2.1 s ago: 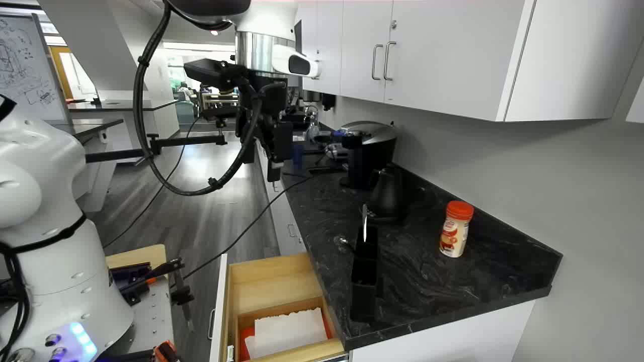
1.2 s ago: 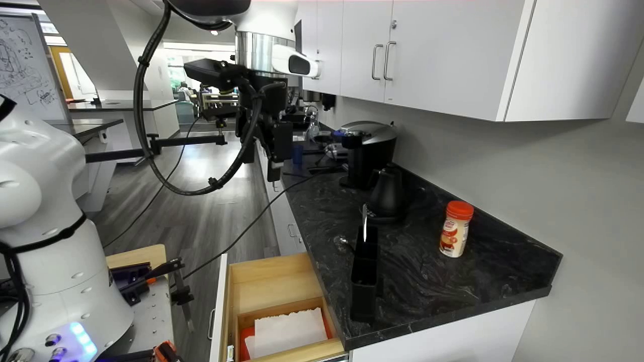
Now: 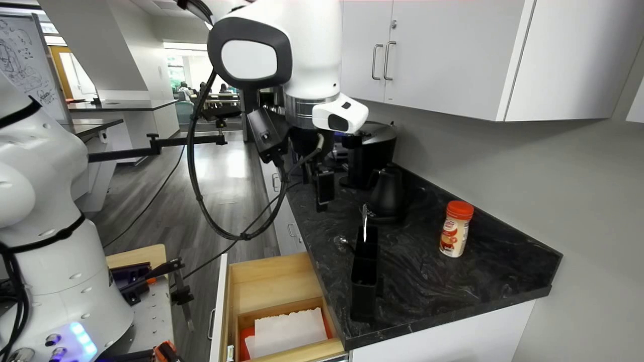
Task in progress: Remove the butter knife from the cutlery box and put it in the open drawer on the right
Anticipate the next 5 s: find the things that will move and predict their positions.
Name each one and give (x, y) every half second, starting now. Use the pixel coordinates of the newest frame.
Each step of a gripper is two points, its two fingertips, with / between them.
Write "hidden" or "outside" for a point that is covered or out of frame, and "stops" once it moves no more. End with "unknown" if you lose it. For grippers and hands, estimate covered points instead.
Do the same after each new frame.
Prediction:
silver butter knife: (352, 253) (352, 253) (352, 253) (352, 253) (352, 253) (352, 253) (352, 253) (355, 252) (357, 239) (342, 199) (310, 175)
gripper: (322, 210)/(308, 185) (346, 235)/(334, 207) (361, 253)/(352, 223) (363, 262)/(359, 229) (351, 264)/(351, 232) (348, 257)/(348, 235) (346, 247)/(346, 241) (346, 245)/(345, 242) (350, 232)/(348, 229) (335, 177)/(334, 175) (293, 153)/(292, 151)

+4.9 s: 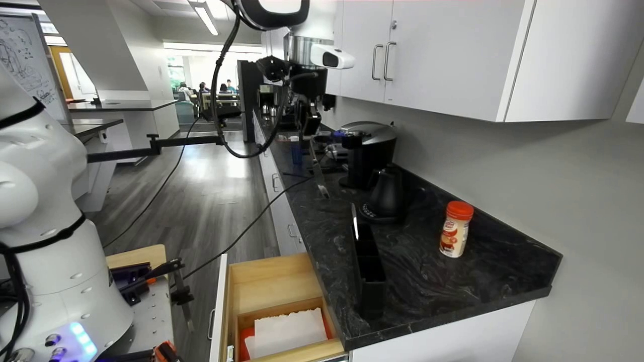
silver butter knife: (317, 167) (291, 197) (265, 227) (278, 253) (303, 259) (305, 261) (288, 266) (272, 272) (262, 282) (263, 297) (264, 312)
gripper: (307, 149)/(306, 147) (255, 182)/(254, 180) (248, 209)/(248, 207) (272, 232)/(272, 230) (300, 228)/(300, 227) (304, 231)/(304, 230) (291, 236)/(293, 235) (280, 243)/(282, 243) (261, 256)/(264, 256) (263, 275)/(266, 275) (271, 287)/(274, 287)

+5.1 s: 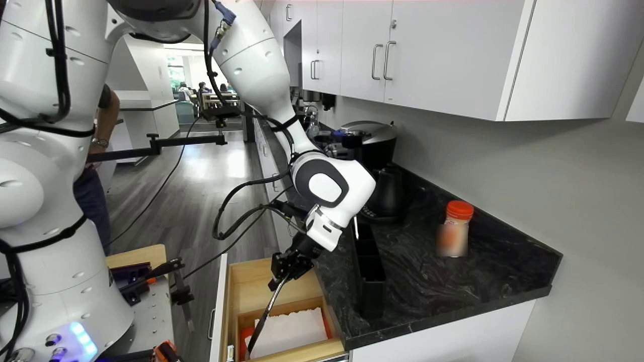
silver butter knife: (265, 316) (269, 309) (273, 303) (278, 305) (281, 304) (284, 304) (285, 304) (283, 325) stops
gripper: (272, 289)/(275, 289) (279, 284)/(282, 284) (281, 281)/(284, 281) (279, 280)/(286, 281) (274, 279)/(293, 280) (272, 277)/(297, 279) (273, 278)/(298, 280) (277, 276)/(302, 278) (280, 273)/(305, 274) (300, 257)/(323, 255) (301, 230)/(324, 228)

